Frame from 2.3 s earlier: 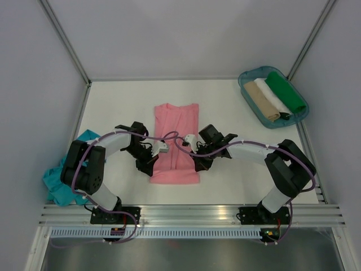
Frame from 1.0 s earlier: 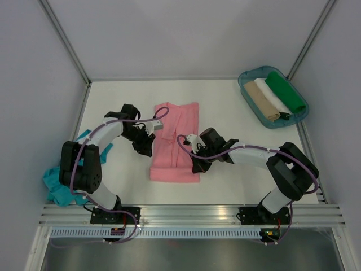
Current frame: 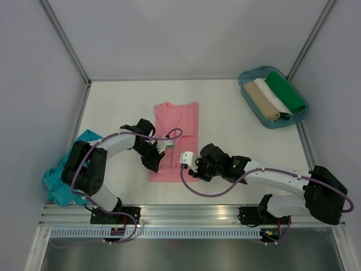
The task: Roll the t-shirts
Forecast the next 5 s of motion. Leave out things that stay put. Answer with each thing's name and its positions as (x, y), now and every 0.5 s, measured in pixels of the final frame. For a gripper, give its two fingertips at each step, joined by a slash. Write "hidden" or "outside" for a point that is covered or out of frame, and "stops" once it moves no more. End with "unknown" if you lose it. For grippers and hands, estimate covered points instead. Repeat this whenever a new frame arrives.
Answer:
pink t-shirt: (175, 143) (175, 143) (175, 143) (175, 143) (175, 143) (176, 144) (176, 149) stops
robot's left gripper: (157, 169)/(158, 171) (156, 163)/(157, 165) (148, 167)/(149, 179) (153, 173)/(152, 184) (154, 173)/(153, 180) (153, 175)/(153, 175) (151, 184)/(151, 184) (149, 181)/(149, 181) (150, 174)/(150, 175) (150, 169)/(150, 171) (148, 157)/(149, 159)
robot's right gripper: (193, 176)/(194, 172) (195, 184)/(195, 179) (194, 186)/(195, 176) (194, 186)/(194, 177) (195, 186)/(195, 179) (194, 180)/(194, 180) (195, 189)/(195, 189) (195, 180)/(195, 180) (195, 170)/(197, 167) (194, 165)/(195, 162) (192, 172)/(194, 166)

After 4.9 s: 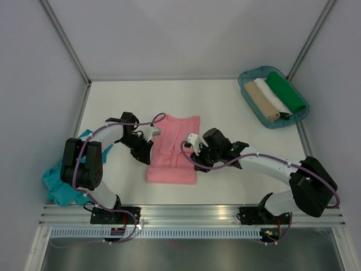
pink t-shirt: (175, 150) (175, 150) (175, 150) (175, 150) (175, 150) (175, 152) (175, 159) (175, 158) (177, 155) (178, 151) (179, 149)
robot's left gripper: (148, 162)/(150, 163) (144, 158)/(147, 168) (150, 175)/(151, 185) (151, 179)/(151, 188) (151, 178)/(152, 185) (151, 182)/(151, 182) (150, 189)/(150, 189) (150, 177)/(150, 177) (154, 166)/(154, 166) (156, 162)/(156, 162) (158, 159)/(158, 159)
robot's right gripper: (194, 169)/(195, 166) (193, 186)/(194, 175) (193, 187)/(193, 176) (192, 188)/(192, 176) (191, 185)/(191, 175) (192, 183)/(192, 183) (196, 186)/(196, 186) (195, 175)/(195, 175) (198, 169)/(199, 168) (197, 171)/(202, 163) (192, 166)/(198, 160)

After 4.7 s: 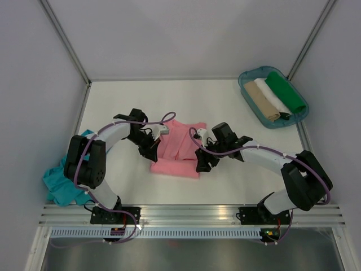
pink t-shirt: (179, 150) (179, 149) (179, 148) (179, 147) (179, 147) (180, 147) (180, 146) (181, 150) (178, 165) (179, 165) (178, 160)
robot's left gripper: (157, 160)/(157, 160) (158, 158)/(159, 158) (155, 151)/(157, 153) (148, 138)/(151, 143) (152, 166)/(154, 177) (154, 162)/(155, 172) (156, 159)/(156, 168) (156, 163)/(156, 163) (150, 186)/(150, 186) (154, 172)/(154, 172) (155, 165)/(155, 165)
robot's right gripper: (196, 171)/(201, 163) (192, 166)/(197, 162) (196, 166)/(201, 163) (201, 157)/(207, 152) (190, 178)/(192, 167) (193, 178)/(194, 167) (196, 169)/(196, 168) (196, 170)/(196, 169) (195, 183)/(195, 182) (199, 175)/(199, 174) (199, 165)/(201, 163)

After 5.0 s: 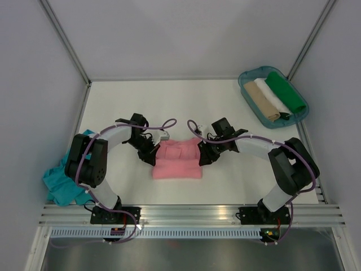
pink t-shirt: (178, 160) (177, 159) (177, 158) (177, 157) (177, 157) (177, 157) (176, 156) (175, 156) (171, 157) (163, 168) (163, 168)
robot's left gripper: (155, 164)/(155, 164) (155, 163)/(155, 163) (154, 158)/(154, 159) (151, 139)/(153, 145) (157, 165)/(158, 175) (157, 166)/(157, 171) (157, 167)/(157, 167) (154, 170)/(154, 170) (153, 171)/(153, 171) (150, 186)/(150, 186) (148, 185)/(148, 185)
robot's right gripper: (199, 164)/(201, 163) (195, 160)/(196, 159) (188, 164)/(188, 164) (189, 161)/(189, 161) (187, 161)/(188, 161) (187, 162)/(190, 159) (194, 179)/(196, 167) (194, 172)/(197, 163) (194, 172)/(194, 172) (194, 183)/(194, 172) (188, 180)/(188, 168)

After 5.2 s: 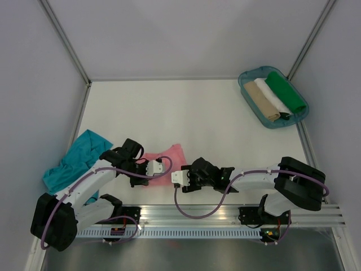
pink t-shirt: (163, 168) (162, 167) (165, 168) (169, 169) (172, 170) (173, 167) (174, 164) (175, 164) (175, 163) stops
robot's left gripper: (148, 184)/(148, 184) (146, 183)/(146, 183) (147, 181)/(147, 181) (151, 179)/(151, 179) (152, 166)/(152, 166) (151, 163)/(152, 164) (152, 150)/(154, 152) (156, 148)/(161, 165) (158, 158)/(158, 175) (160, 158)/(160, 172) (160, 158)/(159, 171)
robot's right gripper: (186, 183)/(185, 171) (183, 178)/(183, 176) (188, 183)/(188, 183) (194, 181)/(194, 181) (195, 170)/(196, 167) (195, 163)/(195, 163) (197, 163)/(197, 163) (197, 162)/(198, 161) (196, 162)/(199, 160) (197, 155)/(201, 145) (193, 152)/(199, 149)

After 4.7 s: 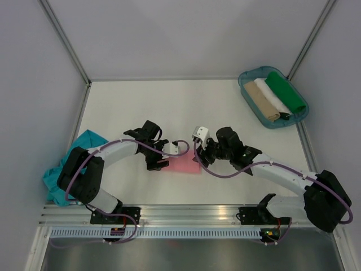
robot's left gripper: (160, 157)/(160, 170) (160, 158)/(160, 171) (157, 147)/(160, 161) (150, 149)/(157, 154) (155, 152)/(155, 152) (155, 145)/(155, 145) (155, 149)/(160, 151) (162, 154)/(162, 154) (157, 149)/(157, 149) stops
robot's right gripper: (193, 159)/(197, 149) (191, 150)/(196, 148) (193, 153)/(193, 153) (193, 153)/(193, 153) (194, 155)/(194, 155) (197, 151)/(197, 151) (197, 151)/(197, 151) (197, 151)/(197, 151) (198, 150)/(198, 150) (199, 149)/(199, 149) (198, 134)/(206, 129)

